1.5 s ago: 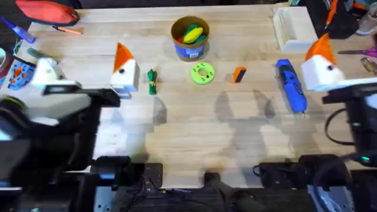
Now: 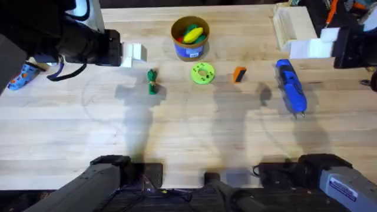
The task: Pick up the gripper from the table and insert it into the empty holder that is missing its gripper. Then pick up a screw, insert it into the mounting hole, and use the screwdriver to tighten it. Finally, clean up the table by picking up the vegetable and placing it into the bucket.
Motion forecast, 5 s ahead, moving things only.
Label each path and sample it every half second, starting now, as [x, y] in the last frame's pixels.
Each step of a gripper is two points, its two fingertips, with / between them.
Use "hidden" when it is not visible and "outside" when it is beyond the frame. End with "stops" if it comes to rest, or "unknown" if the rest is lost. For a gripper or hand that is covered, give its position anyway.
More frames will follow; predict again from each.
green toy vegetable bundle: [153, 82] [153, 82] [153, 82] [153, 82] [153, 82] [148, 82] [144, 82] stops
left gripper: [66, 52]/[140, 55] [93, 64]/[152, 70] [116, 76]/[161, 82] [123, 80]/[160, 84] [126, 80]/[156, 84] [131, 79]/[152, 84] [131, 73]/[146, 78] [110, 51]/[142, 55] [91, 42]/[152, 48] [90, 27]/[152, 32] [89, 13]/[153, 16]

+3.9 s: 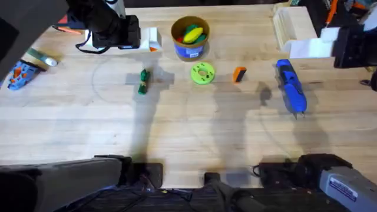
left gripper: [91, 45]/[151, 51] [90, 30]/[152, 35] [89, 16]/[153, 19] [86, 14]/[150, 14] [79, 33]/[141, 25] [72, 51]/[133, 37] [76, 65]/[134, 49] [84, 68]/[140, 55] [104, 62]/[161, 64] [143, 68]/[192, 100] [162, 86]/[199, 127]

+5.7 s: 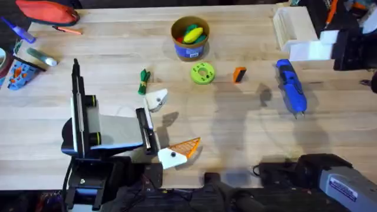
left gripper: [167, 90]/[200, 137] [157, 82]/[197, 118] [157, 82]/[197, 118] [158, 83]/[198, 120] stops
right gripper: [296, 55]/[371, 54] [296, 55]/[371, 54] [296, 55]/[371, 54] [296, 55]/[371, 54] [296, 55]/[371, 54] [296, 55]/[371, 54] [296, 55]/[371, 54] [285, 59]/[349, 60] [258, 67]/[305, 71] [241, 71]/[284, 74] [235, 72]/[272, 74]

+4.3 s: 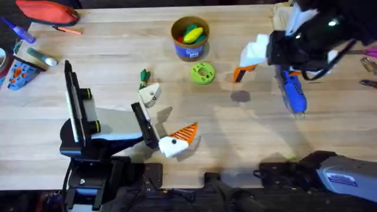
orange gripper finger with black pad: [239, 74] [239, 74] [239, 74] [239, 74] [239, 74] [239, 74] [239, 74] [244, 57] [229, 62] [217, 74] [214, 76]
right gripper: [243, 70]/[289, 74] [238, 71]/[277, 74] [232, 73]/[265, 74] [230, 73]/[255, 73] [231, 73]/[249, 74] [233, 73]/[246, 74] [235, 74]/[243, 75] [243, 57]/[248, 61] [228, 61]/[232, 68] [219, 73]/[224, 79] [217, 75]/[221, 82]

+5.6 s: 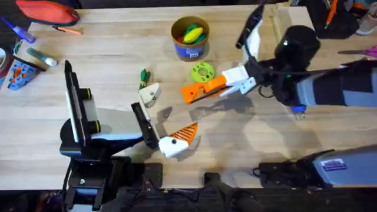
orange gripper finger with black pad: [196, 92] [181, 95] [179, 96] [176, 97] [173, 97] [172, 95] [169, 94] [167, 94] [164, 93] [161, 94] [161, 94]
right gripper: [202, 88]/[206, 96] [188, 90]/[191, 97] [185, 91]/[188, 99] [182, 92]/[185, 100] [178, 91]/[182, 100] [177, 89]/[181, 98] [175, 88]/[179, 96] [172, 87]/[176, 95] [169, 86]/[173, 95] [165, 88]/[169, 97] [163, 87]/[167, 97]

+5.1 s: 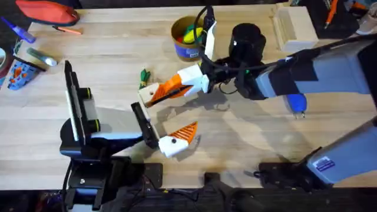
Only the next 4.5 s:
right gripper: [163, 87]/[167, 97] [162, 87]/[166, 97] [161, 87]/[166, 96] [161, 86]/[166, 95] [160, 84]/[167, 94] [159, 83]/[168, 93] [164, 77]/[174, 90] [173, 69]/[183, 85] [187, 61]/[199, 76] [218, 57]/[239, 59]

